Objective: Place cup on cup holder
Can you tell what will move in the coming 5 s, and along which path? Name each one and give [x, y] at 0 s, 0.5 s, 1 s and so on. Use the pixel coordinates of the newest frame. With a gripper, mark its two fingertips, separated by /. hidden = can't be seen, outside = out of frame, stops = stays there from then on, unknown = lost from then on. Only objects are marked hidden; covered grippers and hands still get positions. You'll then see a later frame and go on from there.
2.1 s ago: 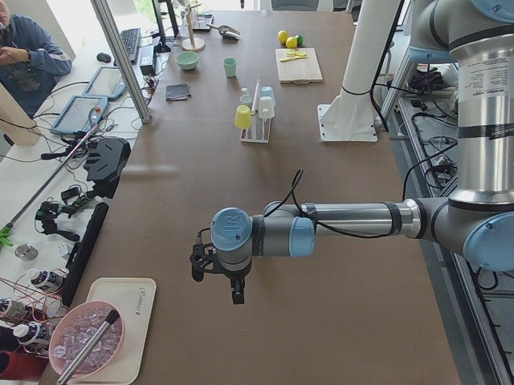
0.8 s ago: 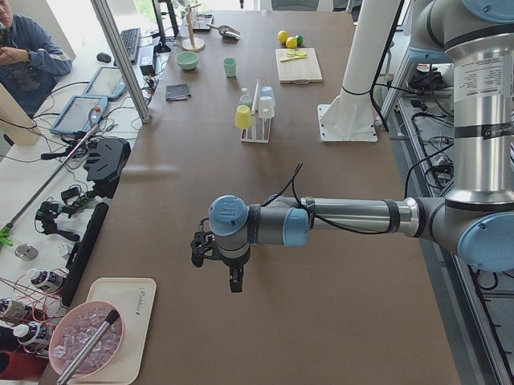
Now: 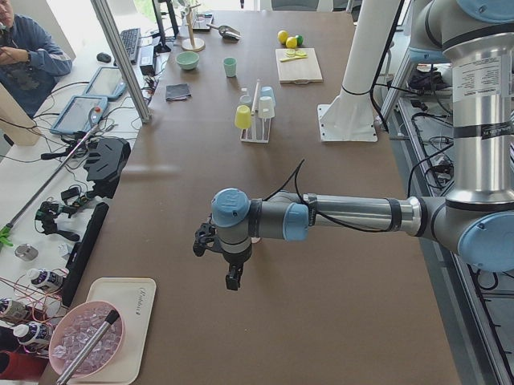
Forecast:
robot's left gripper: [236, 285]/[244, 257] [237, 286]/[245, 258] [238, 287]/[245, 259] [239, 288]/[246, 260] [235, 285]/[243, 257] [224, 277]/[233, 250] [207, 265]/[219, 242] [196, 256]/[211, 238] [201, 240]/[216, 225] [208, 221]/[223, 207] [231, 215]/[244, 199]
robot's right gripper: [241, 10]/[241, 3] [242, 10]/[242, 3] [242, 10]/[242, 3] [242, 10]/[242, 3] [241, 10]/[241, 3] [241, 10]/[241, 3] [239, 12]/[238, 5] [238, 25]/[237, 18] [236, 40]/[233, 32] [223, 46]/[221, 38] [210, 54]/[208, 46]

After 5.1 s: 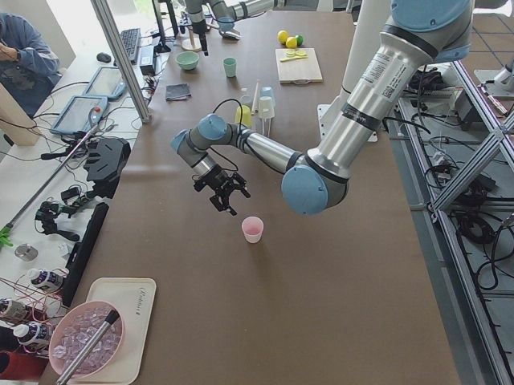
pink cup: [252, 229] [252, 229] [252, 229] [252, 230] [252, 230] [250, 230] [246, 230] [242, 229] [243, 200] [244, 171] [250, 145]
robot's left gripper: [236, 215]/[249, 199] [237, 216]/[253, 202] [235, 220]/[253, 209] [236, 226]/[255, 216] [239, 234]/[258, 224] [244, 242]/[262, 230] [251, 246]/[264, 237] [239, 242]/[251, 231] [235, 209]/[246, 197] [238, 177]/[249, 165] [246, 153]/[257, 143]
robot's right gripper: [207, 57]/[205, 48] [208, 65]/[208, 56] [218, 72]/[217, 64] [223, 73]/[221, 66] [225, 72]/[222, 64] [225, 73]/[222, 65] [225, 74]/[222, 66] [227, 74]/[224, 67] [227, 75]/[224, 68] [229, 74]/[226, 67] [230, 74]/[229, 67]

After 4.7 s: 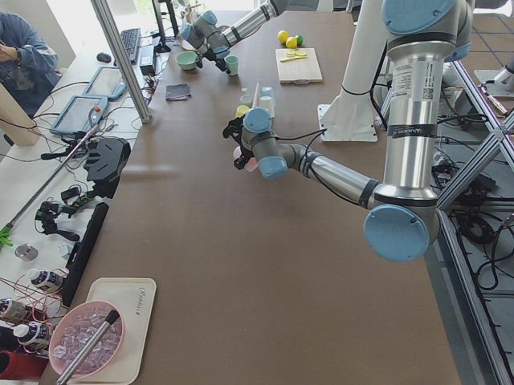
pink cup: [245, 159] [253, 133] [262, 112] [273, 100] [274, 94] [269, 92] [267, 94] [266, 95] [265, 96] [265, 97] [265, 101]
green cup: [231, 65] [232, 65] [232, 65] [232, 65] [231, 63] [227, 59] [217, 55] [207, 55] [197, 55] [188, 55] [188, 54]
robot's left gripper: [242, 166]/[253, 155] [248, 142]/[260, 132] [255, 120]/[268, 111] [267, 110]/[277, 100] [269, 101]/[279, 92] [261, 100]/[270, 92] [259, 103]/[268, 94] [259, 104]/[268, 96] [258, 105]/[267, 97] stops
robot's right gripper: [230, 74]/[228, 67] [231, 75]/[229, 67] [232, 75]/[231, 68] [233, 75]/[233, 67] [234, 74]/[233, 68] [230, 70]/[229, 65] [217, 64]/[215, 59] [204, 64]/[202, 59] [191, 64]/[189, 60] [185, 61]/[182, 56] [181, 63]/[179, 59]

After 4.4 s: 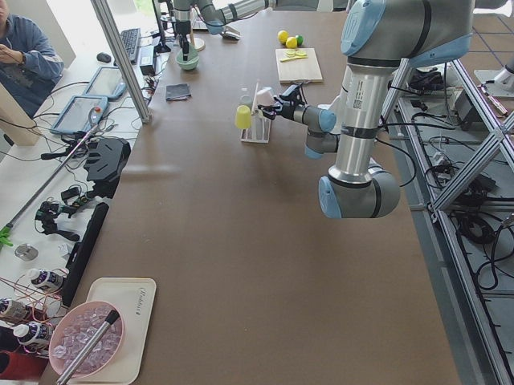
pink cup: [265, 97] [265, 100] [266, 103] [266, 107] [266, 110] [266, 114] [267, 118] stops
green cup: [188, 55] [188, 54] [188, 53] [188, 52] [199, 58] [211, 65] [224, 71] [235, 80] [241, 84] stops
robot's left gripper: [258, 107]/[267, 98] [258, 108]/[266, 100] [258, 110]/[266, 102] [258, 112]/[268, 101] [258, 112]/[269, 99] [260, 113]/[272, 101] [253, 129]/[263, 116] [230, 159]/[237, 143] [221, 211]/[222, 191] [237, 257]/[238, 232] [248, 286]/[250, 257]
robot's right gripper: [185, 61]/[183, 57] [182, 63]/[179, 59] [181, 59]/[177, 56] [184, 54]/[179, 52] [196, 60]/[191, 59] [209, 63]/[202, 64] [221, 69]/[212, 71] [235, 81]/[226, 84] [242, 85]/[232, 88] stops

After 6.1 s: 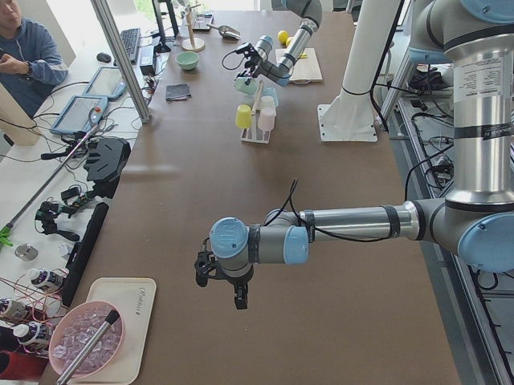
robot's right gripper: [245, 85]/[235, 88] [246, 86]/[236, 89] [247, 84]/[235, 88] [243, 79]/[230, 83] [216, 71]/[208, 72] [204, 64]/[201, 62] [220, 61]/[221, 55] [237, 52]/[238, 44] [243, 34]/[243, 25] [252, 15]/[252, 7] [259, 7]/[259, 1]

